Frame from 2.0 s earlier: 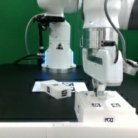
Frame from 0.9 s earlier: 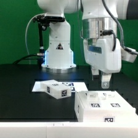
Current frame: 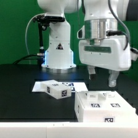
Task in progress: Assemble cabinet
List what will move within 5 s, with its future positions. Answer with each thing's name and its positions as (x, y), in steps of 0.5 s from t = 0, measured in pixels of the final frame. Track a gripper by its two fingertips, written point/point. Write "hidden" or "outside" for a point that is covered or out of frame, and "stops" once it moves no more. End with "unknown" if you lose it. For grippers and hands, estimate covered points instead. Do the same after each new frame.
white cabinet body: (104, 109) (104, 109) (104, 109) (104, 109) (104, 109) (104, 109) (104, 109) (104, 109) (104, 109) (103, 108) (101, 102)
white cabinet door with handle: (93, 100) (93, 100) (93, 100) (93, 100) (93, 100) (93, 100) (93, 100) (93, 100) (93, 100) (93, 99) (89, 93)
gripper: (95, 80)/(111, 85) (94, 79)/(117, 83) (95, 83)/(123, 84) (89, 84)/(116, 85) (80, 87)/(107, 89) (79, 89)/(105, 91) (78, 96)/(104, 98) (81, 102)/(107, 104) (83, 103)/(104, 105) (90, 103)/(97, 104) (90, 85)/(97, 85)

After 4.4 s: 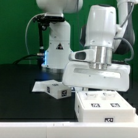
white cabinet body: (104, 109) (101, 103) (102, 99) (104, 94) (104, 94) (105, 98) (106, 101) stops
white cabinet door with handle: (93, 100) (89, 94) (91, 91) (94, 89) (94, 90) (93, 95) (95, 102) stops
gripper: (90, 103)/(97, 104) (88, 91)/(95, 91) (90, 84)/(97, 84) (96, 70)/(103, 70) (95, 68)/(102, 68) (97, 67)/(105, 68) (99, 70)/(105, 71) (94, 67)/(105, 69) (73, 63)/(100, 65) (66, 68)/(93, 67) (55, 73)/(79, 72)

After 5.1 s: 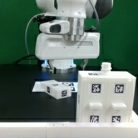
white rectangular cabinet top: (56, 89) (56, 89) (58, 89) (58, 89) (58, 89) (60, 88) (62, 82) (64, 76) (74, 71) (88, 64) (90, 60)
gripper: (55, 73)/(79, 72) (41, 83)/(62, 83) (44, 85)/(65, 85) (46, 85)/(67, 84) (47, 88)/(68, 87) (51, 90)/(69, 90) (53, 89)/(68, 88) (57, 78)/(72, 77) (69, 66)/(87, 65) (77, 66)/(96, 66) (78, 49)/(98, 50)

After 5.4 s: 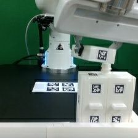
white cabinet body: (106, 101) (106, 101) (105, 101) (104, 102) (100, 102) (99, 101) stops
white cabinet door with handle: (95, 103) (95, 103) (94, 103) (93, 103) (89, 103) (88, 103) stops
white rectangular cabinet top: (94, 54) (97, 50) (105, 52) (108, 61) (104, 62) (103, 61) (109, 57) (110, 51) (105, 52) (108, 54) (107, 57)
gripper: (81, 52)/(104, 55) (81, 45)/(105, 49) (94, 50)/(119, 55) (95, 58)/(120, 63) (90, 63)/(115, 69) (87, 62)/(113, 68) (94, 56)/(120, 61) (95, 51)/(122, 55) (90, 52)/(116, 55) (93, 55)/(120, 57) (93, 59)/(118, 61)

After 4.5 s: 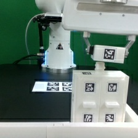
white cabinet body: (99, 101) (99, 101) (99, 101) (102, 101) (102, 101) (102, 101) (101, 101) (102, 101) (103, 101) (104, 101) (103, 100)
white cabinet door with handle: (88, 102) (88, 102) (88, 102) (90, 102) (90, 102) (90, 102) (90, 102) (91, 103) (92, 103) (92, 102) (92, 101)
white rectangular cabinet top: (108, 54) (107, 57) (102, 60) (105, 63) (105, 63) (105, 63) (105, 63) (105, 63) (104, 63) (105, 63) (106, 63)
gripper: (93, 55)/(120, 57) (93, 59)/(118, 61) (88, 61)/(113, 63) (91, 64)/(116, 66) (87, 62)/(123, 64) (85, 61)/(121, 62) (87, 63)/(116, 65) (90, 64)/(114, 65) (94, 65)/(117, 66) (99, 65)/(117, 67) (106, 64)/(111, 67)

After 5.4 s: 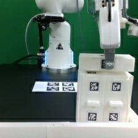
white rectangular cabinet top: (107, 63) (107, 62) (107, 62) (107, 62) (107, 62) (107, 62) (107, 62) (106, 63) (109, 64) (107, 64) (106, 65)
gripper: (109, 64)/(110, 68) (103, 53)/(120, 54) (96, 53)/(127, 51) (95, 49)/(131, 47) (97, 51)/(125, 48) (99, 53)/(114, 49) (100, 63)/(109, 57) (99, 62)/(109, 59) (95, 61)/(116, 61) (95, 60)/(119, 62) (97, 61)/(117, 64)

